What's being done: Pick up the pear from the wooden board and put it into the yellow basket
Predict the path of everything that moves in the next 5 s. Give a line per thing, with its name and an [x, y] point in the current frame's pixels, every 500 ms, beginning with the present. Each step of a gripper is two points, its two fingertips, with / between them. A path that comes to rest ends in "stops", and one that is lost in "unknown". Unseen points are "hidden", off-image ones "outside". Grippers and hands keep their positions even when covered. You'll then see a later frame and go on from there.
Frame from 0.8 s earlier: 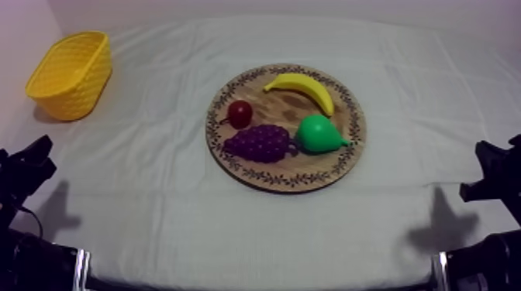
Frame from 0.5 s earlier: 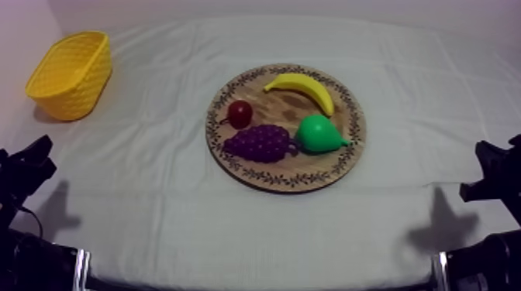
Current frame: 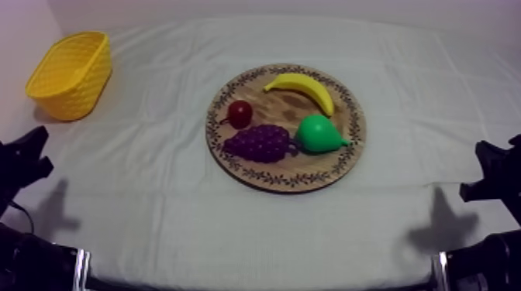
robot's left gripper: [40, 133]/[40, 133] [11, 45]/[11, 45] outside outside outside [284, 43]/[286, 46] [290, 56]/[317, 105] [292, 74]/[321, 129] [303, 98]/[327, 149] [305, 114]/[326, 161] [311, 123]/[330, 166]

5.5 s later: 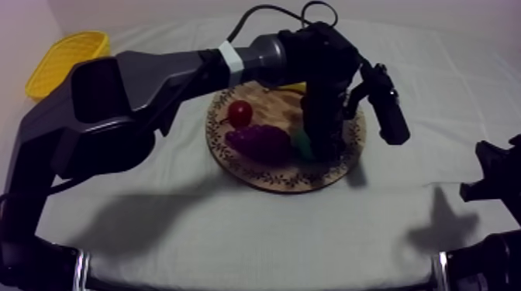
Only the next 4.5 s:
green pear: [314, 142] [268, 76] [193, 13] [112, 4] [69, 23] [67, 68] [66, 94] hidden hidden hidden
robot's left gripper: [308, 129]/[324, 160] [284, 83]/[306, 112] [185, 1]/[214, 19] outside [57, 16]/[83, 18] [44, 32]/[78, 33] [19, 20]/[56, 19] outside/[16, 4] outside [11, 110]/[11, 110]

